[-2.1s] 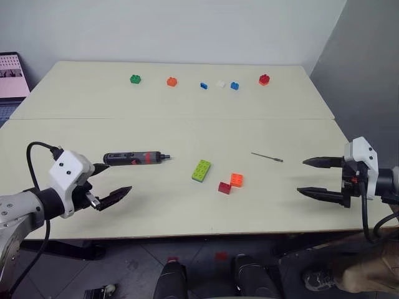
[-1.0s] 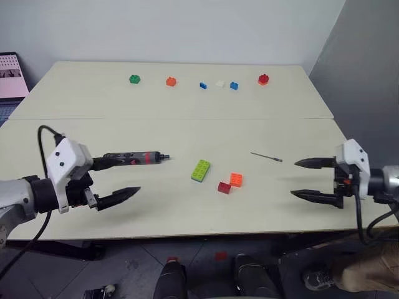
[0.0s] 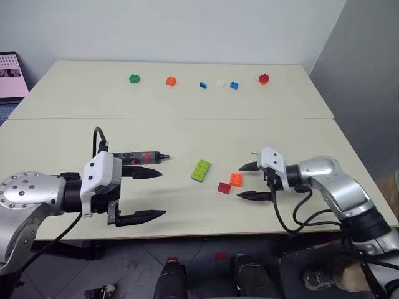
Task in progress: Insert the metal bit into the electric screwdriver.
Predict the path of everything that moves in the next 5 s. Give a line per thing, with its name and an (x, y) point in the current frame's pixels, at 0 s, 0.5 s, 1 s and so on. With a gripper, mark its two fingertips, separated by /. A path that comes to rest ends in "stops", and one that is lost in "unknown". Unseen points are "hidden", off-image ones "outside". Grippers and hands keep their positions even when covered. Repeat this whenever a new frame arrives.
orange square brick: (236, 180) (236, 180) (236, 180) (273, 154) (300, 159) (316, 167) (324, 171) (324, 171) (324, 171) hidden hidden
red square brick: (224, 188) (224, 188) (224, 188) (224, 188) (224, 188) (224, 188) (224, 188) (224, 188) (224, 188) (254, 181) (291, 173)
left gripper: (163, 174)/(166, 212) (173, 177)/(175, 214) (177, 174)/(180, 212) (188, 170)/(190, 209) (199, 166)/(201, 205) (208, 160)/(212, 198) (201, 165)/(204, 202) (175, 182)/(175, 218) (175, 186)/(175, 223) (187, 180)/(187, 218) (201, 174)/(201, 213)
right gripper: (239, 169)/(236, 195) (236, 168)/(233, 190) (235, 174)/(233, 186) (271, 149)/(267, 160) (298, 155)/(292, 164) (313, 164)/(305, 169) (305, 166)/(294, 178) (254, 173)/(251, 203) (225, 178)/(219, 199) (254, 175)/(248, 189) (291, 169)/(286, 178)

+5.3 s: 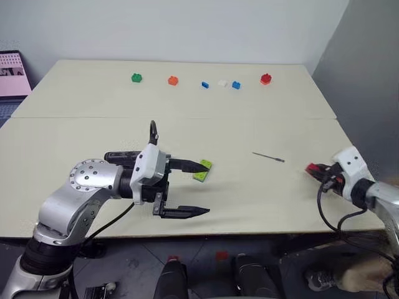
red square brick: (313, 169) (324, 178) (328, 182) (327, 182) hidden (329, 183) (329, 183) (329, 183) (329, 183) hidden hidden
long lime green brick: (201, 171) (201, 171) (201, 171) (201, 171) (201, 171) (201, 171) (199, 170) (200, 169) (226, 157) (295, 164) (327, 175)
left gripper: (209, 170)/(210, 210) (213, 170)/(212, 208) (213, 168)/(212, 206) (204, 167)/(206, 203) (171, 171)/(177, 201) (154, 174)/(162, 202) (152, 173)/(160, 201) (156, 171)/(163, 199) (171, 163)/(178, 194) (197, 156)/(202, 189) (210, 157)/(212, 191)
right gripper: (314, 165)/(308, 172) (324, 173)/(315, 179) (337, 175)/(318, 184) (331, 161)/(312, 179) (261, 146)/(249, 169) (208, 158)/(195, 179) (204, 163)/(191, 179) (204, 162)/(192, 177) (231, 150)/(217, 166) (296, 157)/(281, 166) (326, 170)/(312, 174)

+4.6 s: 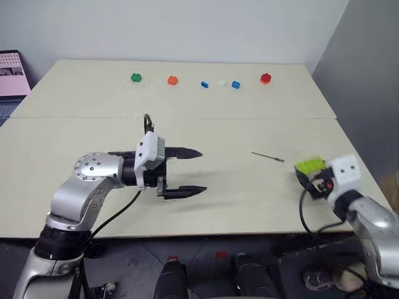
long lime green brick: (310, 167) (331, 178) (330, 180) (327, 184) (328, 184) hidden hidden hidden hidden hidden hidden
left gripper: (203, 155)/(207, 188) (211, 157)/(214, 192) (210, 157)/(213, 192) (209, 158)/(211, 192) (208, 158)/(210, 191) (173, 148)/(180, 178) (149, 138)/(153, 166) (147, 141)/(152, 161) (151, 145)/(158, 168) (153, 148)/(159, 170) (156, 153)/(161, 166)
right gripper: (310, 160)/(294, 167) (330, 172)/(316, 176) (337, 171)/(317, 174) (343, 169)/(316, 170) (357, 153)/(324, 154) (283, 153)/(269, 180) (264, 163)/(259, 196) (251, 169)/(246, 201) (244, 162)/(239, 198) (242, 162)/(237, 199) (241, 163)/(235, 198)

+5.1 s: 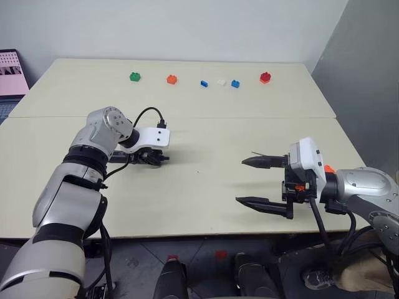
electric screwdriver: (135, 158) (148, 153) (202, 136) (202, 144) (200, 145) (200, 145) (200, 147) (201, 148) (199, 148) (202, 147) (212, 148)
thin metal bit: (267, 157) (267, 157) (267, 157) (267, 157) (267, 157) (267, 157) (267, 157) (267, 157) (260, 152) (249, 123) (242, 86)
left gripper: (157, 154)/(161, 165) (171, 140)/(173, 151) (213, 112)/(219, 121) (208, 121)/(214, 128) (203, 123)/(210, 131) (204, 124)/(210, 132) (205, 126)/(212, 134) (207, 128)/(213, 136) (205, 127)/(212, 136) (207, 125)/(214, 133) (215, 125)/(222, 133)
right gripper: (241, 163)/(235, 198) (245, 161)/(239, 197) (251, 154)/(245, 190) (252, 152)/(246, 188) (254, 145)/(249, 181) (264, 140)/(257, 170) (269, 146)/(264, 168) (274, 153)/(270, 166) (266, 152)/(264, 155) (252, 126)/(250, 129) (241, 94)/(240, 97)

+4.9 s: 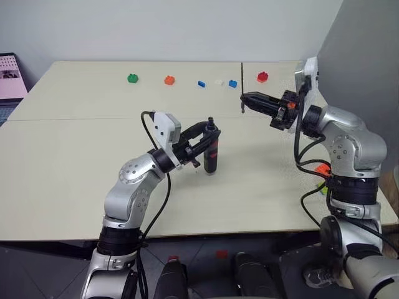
electric screwdriver: (211, 147) (215, 153) (215, 153) (215, 153) (215, 153) (215, 153) (215, 153) (215, 153) (216, 153) (216, 153) (187, 134)
thin metal bit: (243, 88) (240, 81) (225, 92) (220, 101) (218, 106) (219, 109) (222, 112) (222, 114) (223, 113) (224, 113) (213, 110)
left gripper: (213, 124)/(221, 131) (220, 131)/(226, 140) (220, 131)/(227, 141) (220, 131)/(226, 141) (220, 131)/(226, 141) (220, 132)/(226, 141) (220, 132)/(226, 143) (221, 133)/(227, 144) (221, 132)/(227, 143) (221, 132)/(227, 143) (198, 119)/(204, 131)
right gripper: (242, 95)/(241, 98) (238, 90)/(236, 93) (223, 101)/(221, 103) (218, 108)/(217, 111) (218, 112)/(216, 115) (218, 114)/(217, 117) (220, 119)/(218, 122) (221, 120)/(218, 126) (220, 123)/(211, 141) (228, 113)/(216, 137) (272, 111)/(259, 142)

